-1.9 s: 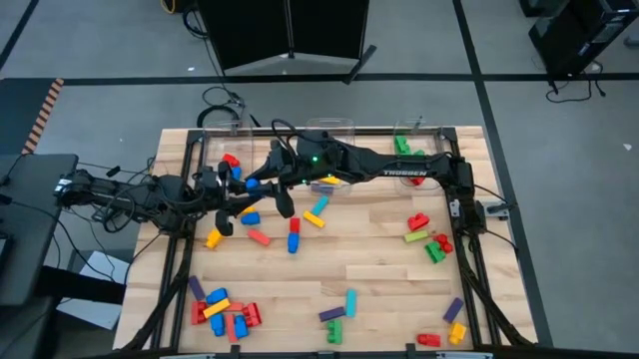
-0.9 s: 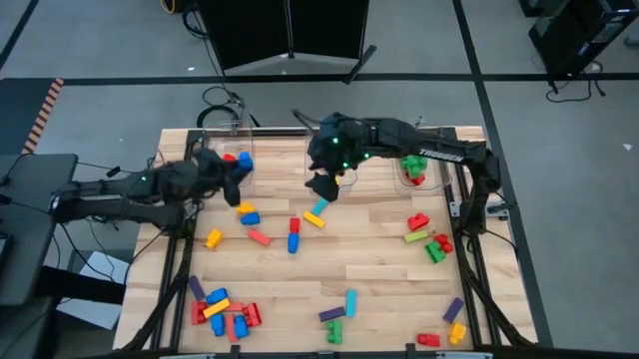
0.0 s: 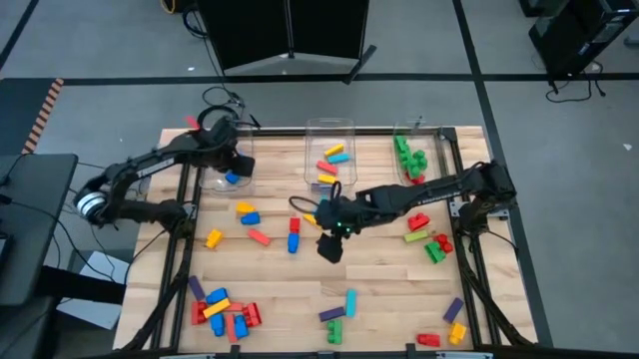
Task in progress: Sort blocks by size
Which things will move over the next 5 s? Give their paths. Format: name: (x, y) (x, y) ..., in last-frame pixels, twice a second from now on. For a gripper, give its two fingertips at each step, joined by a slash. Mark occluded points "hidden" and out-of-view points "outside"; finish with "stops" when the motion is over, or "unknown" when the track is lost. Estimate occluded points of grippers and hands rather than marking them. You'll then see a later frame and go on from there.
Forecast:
robot's left gripper: (236, 168)/(243, 170) (238, 176)/(246, 178) (238, 176)/(246, 178) (236, 175)/(245, 177) (234, 174)/(245, 177) (237, 167)/(249, 171) (240, 150)/(251, 155) (253, 167)/(259, 177) (270, 199)/(275, 211) (303, 249)/(304, 264) (320, 281)/(320, 296)
robot's right gripper: (317, 243)/(323, 229) (318, 244)/(324, 229) (318, 243)/(324, 229) (317, 243)/(323, 229) (317, 243)/(322, 229) (316, 240)/(322, 227) (316, 238)/(322, 225) (336, 231)/(342, 217) (368, 240)/(375, 228) (377, 250)/(382, 237) (382, 258)/(386, 244)

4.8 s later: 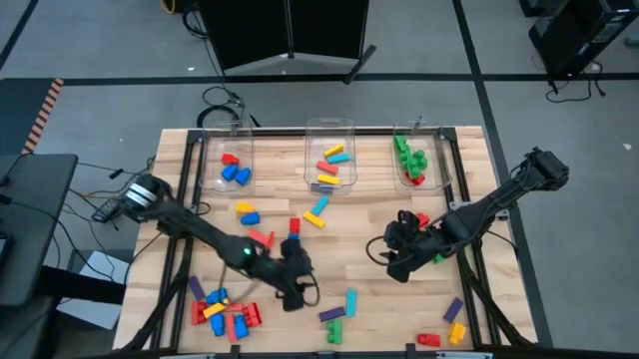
purple bar block: (332, 314) (332, 314) (332, 314) (332, 314) hidden hidden hidden hidden hidden hidden (339, 158)
robot's left gripper: (314, 270)/(316, 285) (329, 298)/(328, 313) (328, 301)/(325, 316) (324, 304)/(320, 318) (331, 303)/(332, 317) (333, 304)/(334, 318) (335, 302)/(335, 317) (333, 302)/(334, 310) (338, 299)/(339, 306) (346, 252)/(349, 258) (339, 178)/(342, 183)
robot's right gripper: (381, 255)/(385, 242) (383, 259)/(386, 245) (383, 259)/(387, 246) (389, 271)/(393, 258) (394, 276)/(396, 262) (397, 281)/(399, 267) (397, 282)/(399, 267) (397, 282)/(399, 267) (396, 282)/(398, 268) (393, 282)/(394, 267) (385, 272)/(388, 258)

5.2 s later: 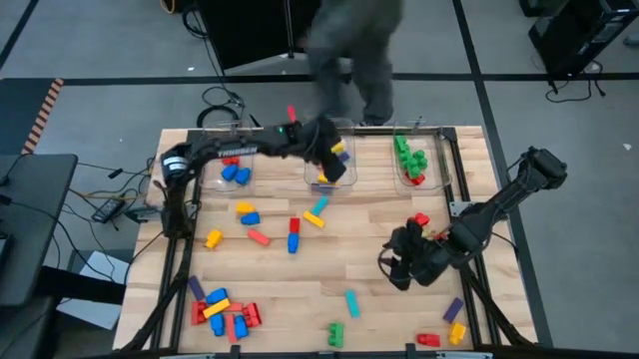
purple bar block: (339, 158) hidden hidden (326, 174) stops
robot's left gripper: (337, 158)/(340, 162) (335, 153)/(338, 158) (329, 159)/(333, 165) (327, 156)/(332, 164) (332, 142)/(338, 151) (342, 206)/(347, 217) (302, 239)/(305, 251) (281, 241)/(281, 256) (251, 251)/(247, 265) stops
robot's right gripper: (379, 259)/(384, 246) (370, 233)/(378, 223) (367, 224)/(376, 214) (366, 221)/(375, 212) (367, 226)/(375, 217) (385, 251)/(391, 241) (379, 265)/(384, 256) (356, 276)/(364, 269) (343, 286)/(355, 279) (344, 306)/(361, 299) (350, 309)/(357, 306)

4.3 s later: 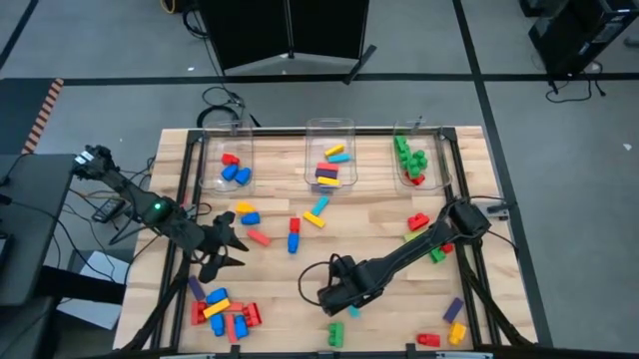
teal bar block: (352, 303) hidden hidden hidden hidden hidden (332, 171) stops
robot's left gripper: (249, 252)/(245, 265) (248, 252)/(244, 266) (251, 254)/(246, 268) (255, 256)/(249, 269) (258, 246)/(254, 260) (257, 225)/(256, 238) (255, 203)/(258, 215) (254, 196)/(258, 208) (255, 201)/(258, 213) (251, 215)/(253, 228) (254, 245)/(250, 259)
robot's right gripper: (339, 298)/(356, 291) (348, 310)/(362, 305) (349, 308)/(356, 306) (351, 296)/(358, 294) (347, 243)/(354, 239) (323, 169)/(329, 165) (327, 164)/(332, 160) (325, 171)/(332, 165) (327, 163)/(336, 157) (331, 186)/(340, 177) (340, 243)/(350, 235)

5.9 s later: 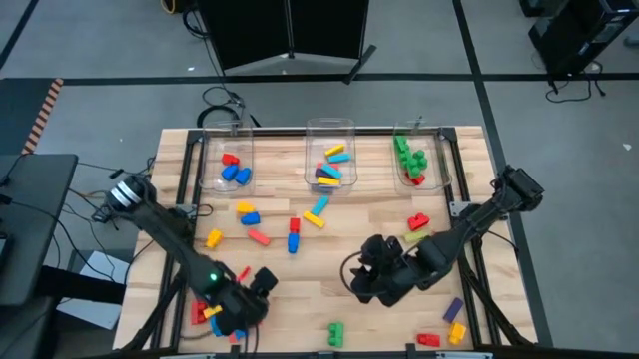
robot's left gripper: (268, 303)/(258, 314) (264, 311)/(253, 321) (253, 298)/(246, 311) (249, 301)/(255, 314) (251, 295)/(262, 308) (245, 301)/(265, 310) (240, 310)/(260, 316) (246, 305)/(267, 310) (247, 293)/(267, 298) (246, 301)/(262, 306) (249, 302)/(259, 305)
robot's right gripper: (352, 272)/(360, 262) (359, 285)/(366, 275) (358, 283)/(365, 273) (357, 283)/(364, 271) (364, 294)/(369, 281) (370, 302)/(374, 288) stops

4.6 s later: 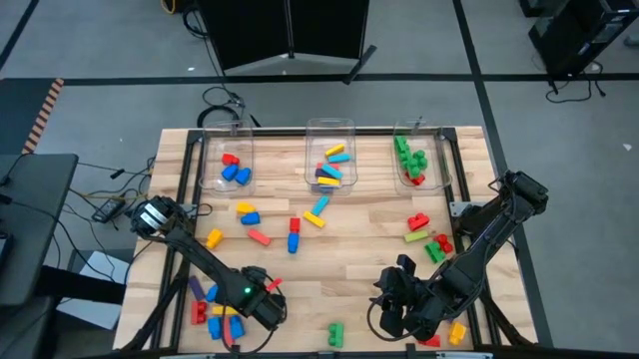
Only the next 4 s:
large red block: hidden hidden hidden (312, 230) (334, 202) (344, 189) (345, 187) stops
robot's left gripper: (246, 301)/(262, 305) (249, 302)/(259, 305) (264, 282)/(273, 286) (300, 241)/(306, 248) (342, 198)/(342, 205) (346, 191)/(344, 198) (350, 182)/(349, 188) stops
robot's right gripper: (371, 300)/(375, 286) (371, 300)/(375, 286) (371, 297)/(376, 284) (378, 285)/(384, 276) (381, 230)/(387, 227) (363, 190)/(366, 185) (349, 185)/(351, 178) (345, 182)/(346, 175) (344, 184)/(346, 174)

